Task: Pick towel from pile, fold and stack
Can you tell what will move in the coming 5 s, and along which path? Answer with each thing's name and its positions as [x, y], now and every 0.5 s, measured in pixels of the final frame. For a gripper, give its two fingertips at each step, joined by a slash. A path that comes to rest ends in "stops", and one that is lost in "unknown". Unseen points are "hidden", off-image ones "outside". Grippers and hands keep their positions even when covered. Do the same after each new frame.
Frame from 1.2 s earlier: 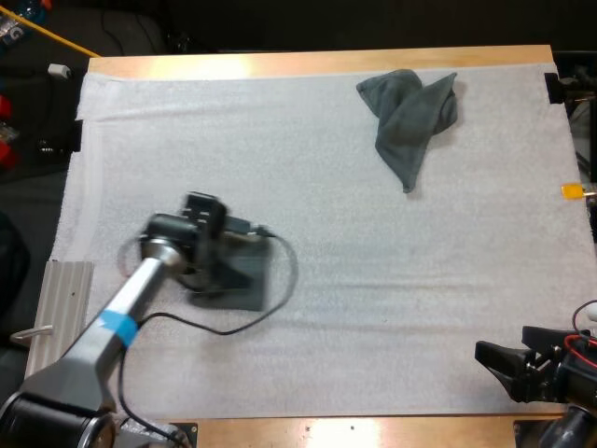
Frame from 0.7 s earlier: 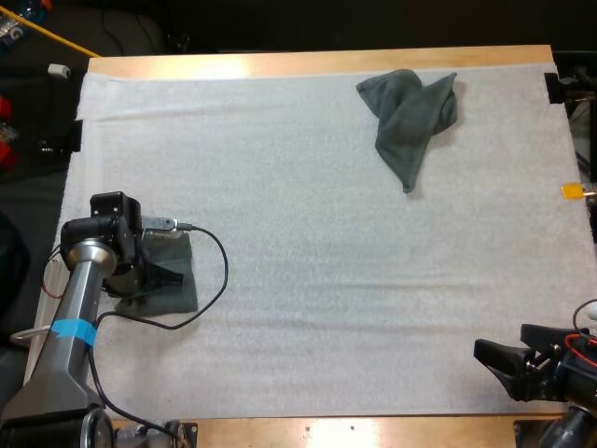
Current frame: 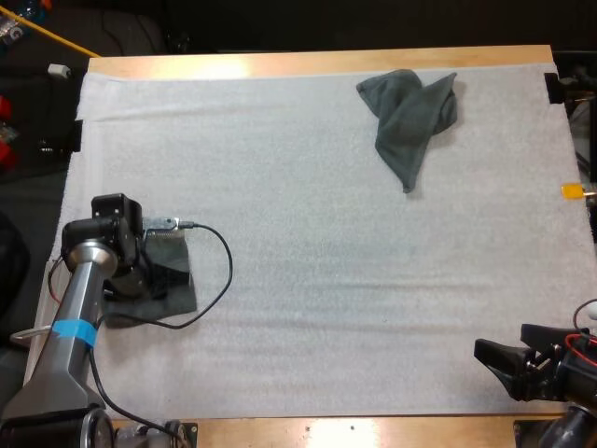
robot's left gripper: [135, 286]/[165, 280] [139, 296]/[169, 290] [119, 236]/[151, 228] [113, 247]/[148, 240] [132, 265]/[167, 264] [132, 275]/[168, 275] [123, 281]/[161, 282] [96, 340]/[139, 345] [107, 393]/[148, 398] [105, 392]/[147, 397] [99, 330]/[142, 335]
robot's right gripper: [473, 349]/[519, 320] [473, 349]/[519, 320] [473, 349]/[517, 319] [454, 324]/[501, 297] [418, 275]/[466, 249] [484, 233]/[538, 222] [539, 270]/outside [573, 311]/outside [581, 349]/outside [584, 345]/outside outside

